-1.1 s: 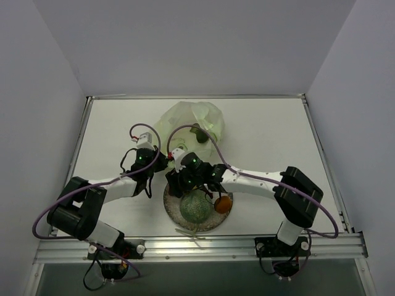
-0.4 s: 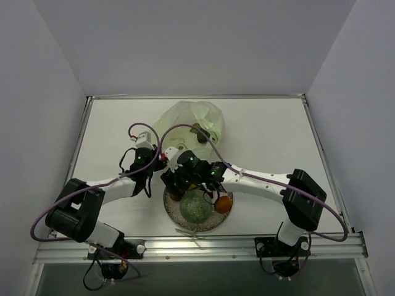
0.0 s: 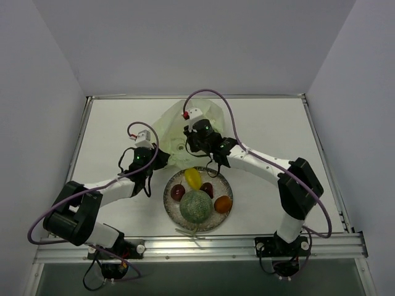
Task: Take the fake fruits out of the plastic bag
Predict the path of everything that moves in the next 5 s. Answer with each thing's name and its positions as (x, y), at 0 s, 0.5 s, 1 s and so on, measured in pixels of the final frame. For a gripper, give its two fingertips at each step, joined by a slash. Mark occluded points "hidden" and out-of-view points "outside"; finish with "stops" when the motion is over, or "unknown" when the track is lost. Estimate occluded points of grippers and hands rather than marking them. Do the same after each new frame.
pale green plastic bag: (189, 131) (194, 134) (195, 134) (194, 133) (195, 133) (196, 135) (201, 138) stops
dark green avocado: hidden (203, 134) hidden hidden hidden (197, 134) (204, 153) (193, 149) (183, 150) hidden (217, 181)
robot's left gripper: (168, 155)/(168, 155) (174, 158)/(174, 158) (177, 161)/(177, 161) (178, 161)/(178, 161) (178, 159)/(178, 159) (177, 158)/(177, 158) (174, 154)/(174, 154) stops
robot's right gripper: (187, 141)/(187, 141) (212, 146)/(213, 146) (198, 138)/(212, 135) (196, 135)/(211, 133) (194, 136)/(204, 134) (191, 141)/(200, 137) (202, 166)/(210, 162) (179, 128)/(188, 123) (198, 169)/(208, 164) (212, 183)/(223, 180) (209, 182)/(227, 179)

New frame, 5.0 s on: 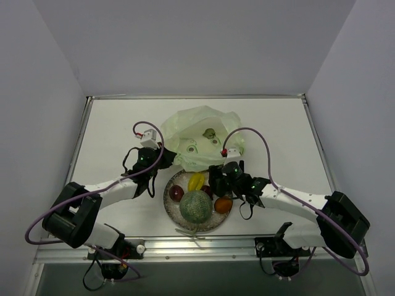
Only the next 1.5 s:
pale green plastic bag: (201, 137) (201, 137) (199, 135) (205, 127)
robot's left gripper: (174, 153)/(174, 153) (174, 153)/(174, 153) (176, 153)/(176, 153) (174, 147)/(184, 145)
robot's right gripper: (209, 182)/(227, 179) (216, 156)/(237, 154) (233, 134)/(234, 134) (233, 126)/(235, 126)

